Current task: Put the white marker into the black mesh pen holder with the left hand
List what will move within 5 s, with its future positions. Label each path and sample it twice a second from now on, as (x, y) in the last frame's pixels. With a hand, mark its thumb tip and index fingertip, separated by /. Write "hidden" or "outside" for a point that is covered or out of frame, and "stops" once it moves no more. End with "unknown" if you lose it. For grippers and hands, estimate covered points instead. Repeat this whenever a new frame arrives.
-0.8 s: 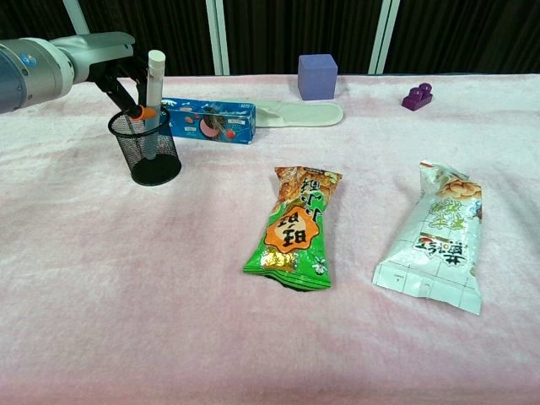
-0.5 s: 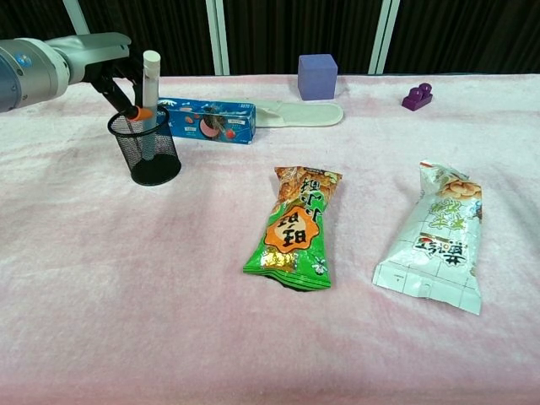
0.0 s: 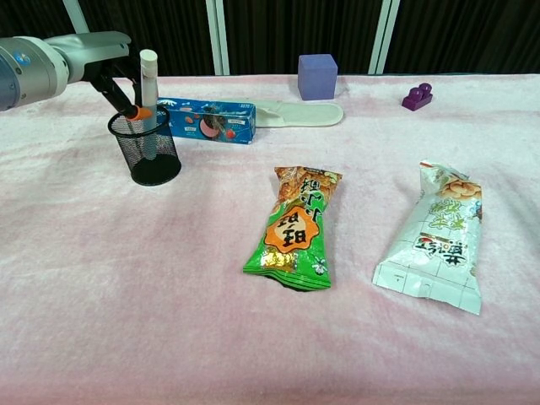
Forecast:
white marker: (149, 105) (143, 86) (135, 57) (136, 15) (177, 5) (241, 4) (179, 29) (197, 27) hidden hidden (162, 33)
left robot hand: (151, 112)/(148, 84) (145, 97)/(147, 77) (135, 65)/(141, 50) (132, 13)/(136, 1) (170, 0)/(171, 0) outside (153, 29)/(159, 12) (191, 21)/(195, 2) outside outside (164, 43)/(170, 24)

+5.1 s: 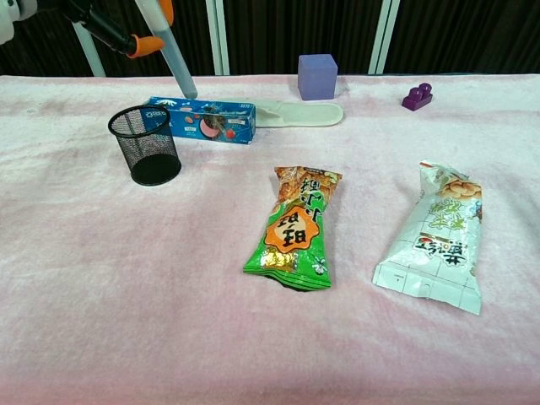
white marker: (162, 33) (213, 3) hidden (217, 4) (156, 3) (98, 23) (113, 52) (125, 81) (128, 104) (136, 116) (155, 115)
left robot hand: (164, 43)/(170, 24) outside outside outside outside (95, 25)/(101, 7) (114, 59)/(120, 43) (127, 91)/(132, 76) (129, 115)/(135, 101) (137, 127)/(143, 113) (140, 116)/(152, 102)

